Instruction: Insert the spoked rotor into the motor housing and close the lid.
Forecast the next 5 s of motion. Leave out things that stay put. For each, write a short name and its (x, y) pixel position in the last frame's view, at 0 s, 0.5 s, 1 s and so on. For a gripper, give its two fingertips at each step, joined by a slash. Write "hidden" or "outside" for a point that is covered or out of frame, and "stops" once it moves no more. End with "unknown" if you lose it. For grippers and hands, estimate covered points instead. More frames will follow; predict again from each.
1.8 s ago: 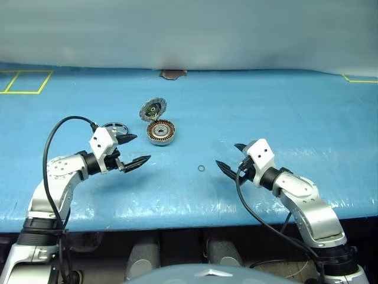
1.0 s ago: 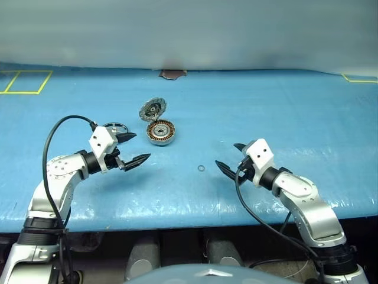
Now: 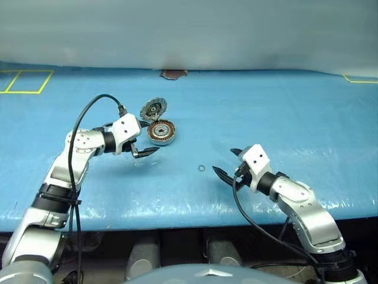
motor housing with copper coils: (161, 132) (161, 132) (161, 132) (161, 132) (162, 133) (171, 142) (175, 151) (172, 158) stops
round motor lid: (153, 109) (153, 109) (153, 109) (153, 109) (153, 110) (165, 118) (170, 125) (172, 135) stops
left gripper: (151, 124)/(159, 148) (158, 124)/(161, 151) (162, 126)/(165, 152) (162, 127)/(164, 147) (162, 129)/(164, 145) (170, 136)/(170, 155) (173, 145)/(172, 164) (175, 155)/(170, 177) (168, 157)/(164, 181) (156, 156)/(157, 179) (151, 155)/(156, 176)
right gripper: (230, 150)/(212, 166) (227, 150)/(209, 170) (223, 153)/(205, 173) (224, 152)/(205, 171) (224, 151)/(205, 170) (226, 151)/(207, 170) (228, 151)/(209, 169) (228, 150)/(209, 168) (225, 152)/(206, 169) (217, 155)/(199, 170) (212, 158)/(195, 172)

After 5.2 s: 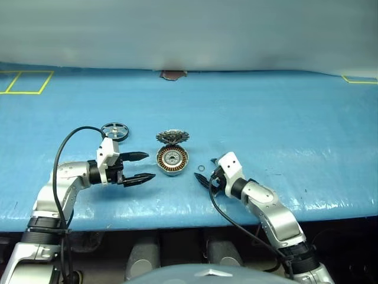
small metal ring: (201, 168) (201, 168) (204, 165) (185, 159) (172, 156) (170, 157) stops
left gripper: (149, 155)/(156, 175) (149, 154)/(156, 174) (149, 155)/(156, 175) (148, 156)/(154, 176) (146, 157)/(153, 176) (145, 157)/(153, 176) (145, 156)/(153, 176) (144, 156)/(152, 175) stops
right gripper: (210, 160)/(194, 173) (206, 164)/(198, 170) (207, 162)/(201, 167) (188, 156)/(183, 161) (175, 153)/(170, 158) (173, 154)/(168, 158) (173, 153)/(168, 160) (172, 154)/(168, 158) (171, 154)/(168, 157) (168, 155)/(165, 158) (167, 156)/(165, 159)

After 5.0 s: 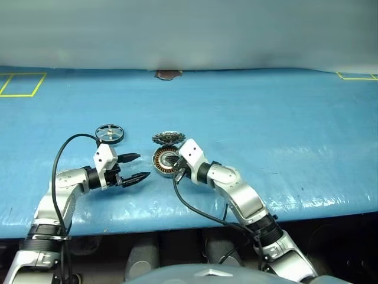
left gripper: (141, 155)/(150, 173) (126, 151)/(139, 157) (112, 146)/(127, 145) (112, 128)/(128, 136) (110, 112)/(119, 132) (110, 112)/(115, 134) (113, 119)/(113, 140) (115, 122)/(115, 142) (117, 119)/(121, 136) stops
right gripper: (167, 156)/(165, 159) (181, 158)/(180, 160) (197, 158)/(195, 160) (192, 163)/(189, 165) (193, 163)/(192, 164) (195, 162)/(193, 164) stops

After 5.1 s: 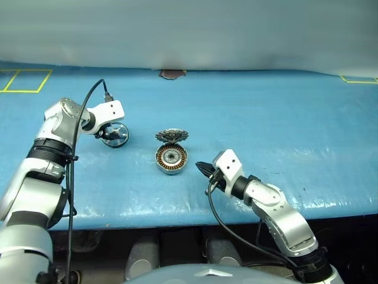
round motor lid: (172, 135) (170, 136) (171, 136) (171, 136) (171, 136) (171, 136) (171, 136) (168, 134) (162, 133) (164, 131) (168, 130)
spoked rotor: (115, 135) (111, 138) (112, 140) (114, 141) (136, 147) (149, 151) (162, 151) (163, 151) (162, 153) (163, 150) (165, 148)
left gripper: (116, 121)/(119, 137) (115, 128)/(106, 140) (117, 130)/(113, 142) (119, 134)/(120, 143) (139, 139)/(138, 150) (152, 142)/(150, 153) (164, 142)/(163, 153) (166, 143)/(165, 154) (165, 144)/(163, 155) (166, 142)/(165, 153) (168, 141)/(166, 151)
right gripper: (197, 162)/(196, 163) (198, 160)/(196, 162) (200, 159)/(198, 161) (203, 158)/(201, 160) (205, 160)/(203, 162) (196, 162)/(194, 165) (188, 166)/(186, 168) (190, 165)/(188, 167) (191, 163)/(189, 166) (191, 162)/(189, 164) (190, 160)/(188, 162)

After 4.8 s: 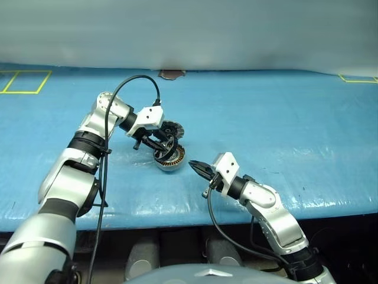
round motor lid: (169, 130) (167, 130) (166, 130) (173, 133) (175, 133) (174, 134) (173, 134) (169, 141) (166, 149) (164, 156) (163, 157)
spoked rotor: (165, 148) (164, 149) (164, 150) (169, 154) (170, 156) (170, 156) (169, 156) hidden hidden hidden hidden
left gripper: (169, 140)/(167, 151) (167, 141)/(165, 152) (167, 141)/(165, 152) (170, 139)/(165, 153) (167, 133)/(164, 150) (157, 136)/(159, 152) (146, 141)/(152, 156) (144, 142)/(150, 155) stops
right gripper: (190, 160)/(188, 162) (190, 158)/(188, 161) (190, 158)/(188, 160) (190, 158)/(188, 160) (191, 156)/(189, 158) (197, 141)/(195, 143) (204, 122)/(202, 124) (188, 126)/(186, 128) (176, 138)/(174, 140) (164, 150)/(162, 152) (166, 149)/(158, 158)

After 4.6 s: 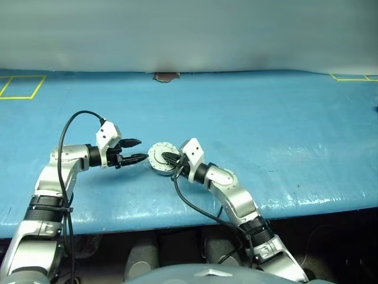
left gripper: (142, 142)/(149, 156) (143, 141)/(150, 154) (144, 140)/(151, 153) (143, 139)/(150, 152) (142, 138)/(150, 152) (144, 138)/(151, 151) (144, 138)/(151, 152) (144, 140)/(152, 153) (146, 141)/(154, 153) (150, 145)/(156, 155) (156, 154)/(157, 156)
right gripper: (164, 152)/(161, 154) (166, 149)/(157, 159) (169, 145)/(154, 163) (170, 145)/(157, 163) (171, 146)/(161, 163) (171, 149)/(162, 166) stops

